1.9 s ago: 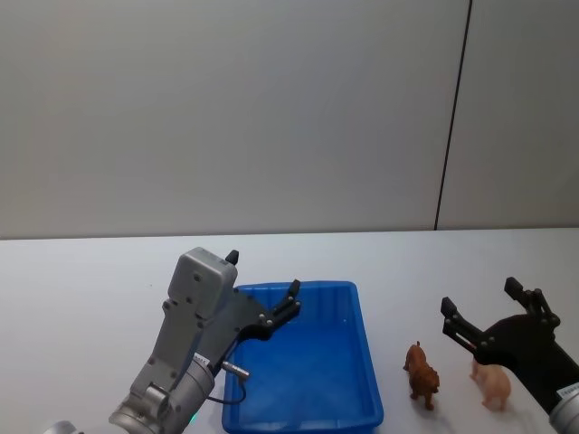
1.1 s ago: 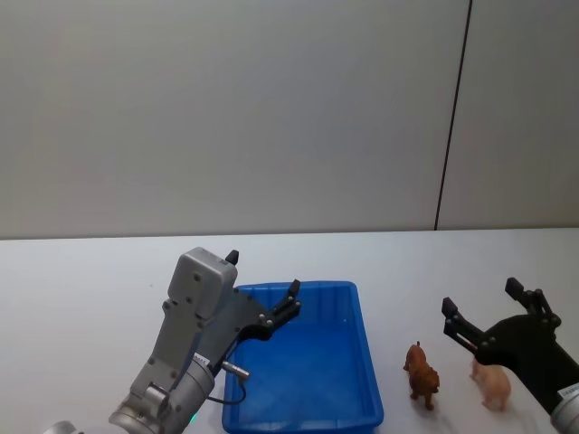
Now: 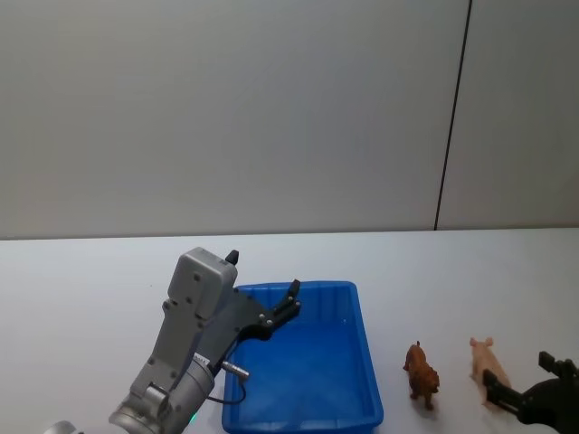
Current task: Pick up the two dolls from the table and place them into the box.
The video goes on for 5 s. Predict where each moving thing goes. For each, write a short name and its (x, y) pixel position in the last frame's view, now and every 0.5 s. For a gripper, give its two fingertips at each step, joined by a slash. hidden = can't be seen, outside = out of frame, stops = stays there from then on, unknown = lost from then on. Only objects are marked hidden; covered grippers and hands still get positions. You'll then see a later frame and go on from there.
pink toy pig: (489, 373) (489, 373) (489, 372) (479, 333) (436, 307) (372, 290) (306, 359) (292, 377) stops
robot's right gripper: (486, 374)/(539, 356) (472, 390)/(521, 374) (474, 387)/(503, 380) (478, 357)/(497, 353) (443, 307)/(462, 300) (373, 299)/(390, 290) (321, 325)/(353, 305) (343, 324)/(387, 297) (389, 342)/(435, 315) (404, 375)/(450, 350) (404, 383)/(445, 363)

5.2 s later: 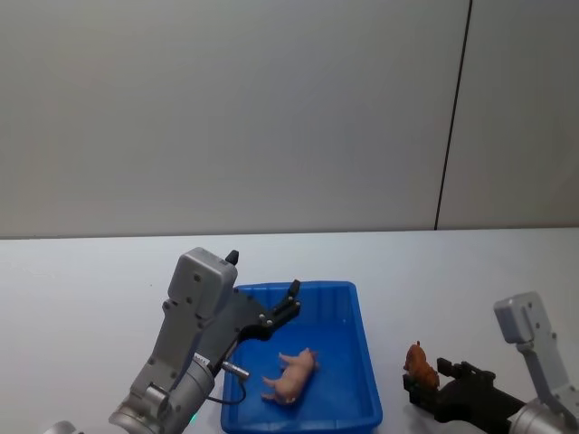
pink toy pig: (292, 377) (292, 377) (292, 377) (290, 378) (280, 377) (275, 376) stops
brown toy lion: (421, 373) (409, 338) (398, 302) (352, 341) (322, 389) (320, 397) stops
robot's left gripper: (235, 254)/(293, 283) (235, 254)/(293, 283) (235, 254)/(293, 283) (235, 254)/(293, 283) (235, 254)/(293, 283) (235, 254)/(293, 283) (230, 256)/(288, 284) (186, 287)/(245, 311) (138, 331)/(198, 351) (134, 354)/(191, 374) (141, 375)/(195, 396)
robot's right gripper: (405, 381)/(438, 364) (411, 367)/(431, 357) (402, 319)/(423, 307) (361, 295)/(382, 283) (332, 314)/(372, 290) (374, 320)/(418, 291) (403, 329)/(449, 299) (411, 332)/(457, 301) stops

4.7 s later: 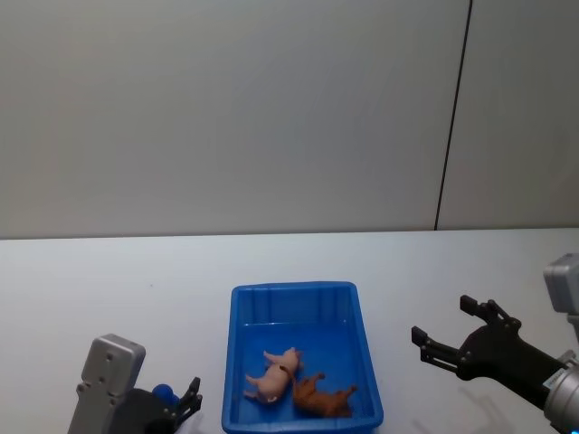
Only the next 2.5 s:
blue toy duck: (166, 409) (166, 409) (165, 386) (165, 363) (221, 329) (284, 347)
robot's left gripper: (137, 361)/(193, 381) (140, 383)/(194, 404) (143, 394)/(180, 408) (153, 355)/(180, 366) (209, 305)/(233, 317) (271, 279)/(318, 310)

